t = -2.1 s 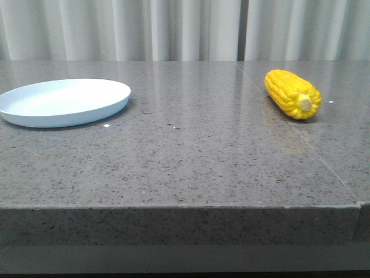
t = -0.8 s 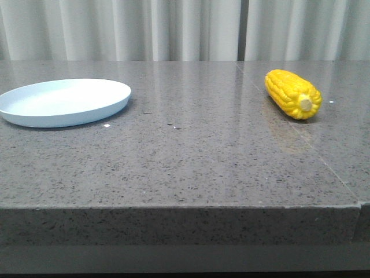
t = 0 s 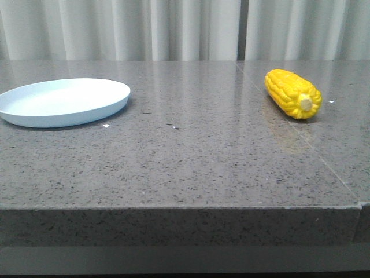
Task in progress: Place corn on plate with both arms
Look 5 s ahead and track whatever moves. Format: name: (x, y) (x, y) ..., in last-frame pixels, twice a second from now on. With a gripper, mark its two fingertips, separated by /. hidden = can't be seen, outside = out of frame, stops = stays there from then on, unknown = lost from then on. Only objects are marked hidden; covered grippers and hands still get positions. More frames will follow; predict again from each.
light blue plate: (64, 103) (64, 103) (64, 103) (64, 103) (64, 103) (64, 103) (64, 103) (82, 80) (128, 46) (165, 103) (165, 103)
left gripper: outside outside outside outside outside outside (27, 107)/(0, 111) (30, 80)/(19, 86) (78, 40)/(65, 43) (116, 80)/(94, 88) (18, 10)/(7, 15)

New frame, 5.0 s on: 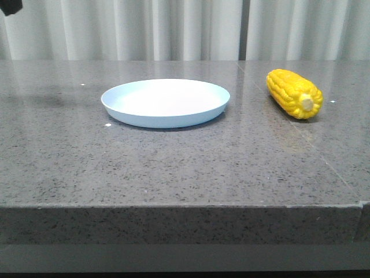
yellow corn cob: (293, 94) (293, 94) (293, 94) (293, 94) (293, 94) (293, 94) (293, 94) (288, 76) (200, 52) (179, 90) (175, 91)
right gripper: outside outside outside outside outside (299, 46)/(355, 54) (259, 87)/(315, 93) (265, 76)/(304, 71) (178, 50)/(218, 48) (169, 78)/(201, 77) (196, 47)/(212, 50)

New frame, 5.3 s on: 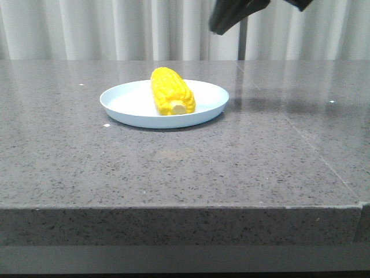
right gripper: (212, 29)/(219, 34) (321, 23)/(326, 27) outside outside outside outside outside outside outside outside outside

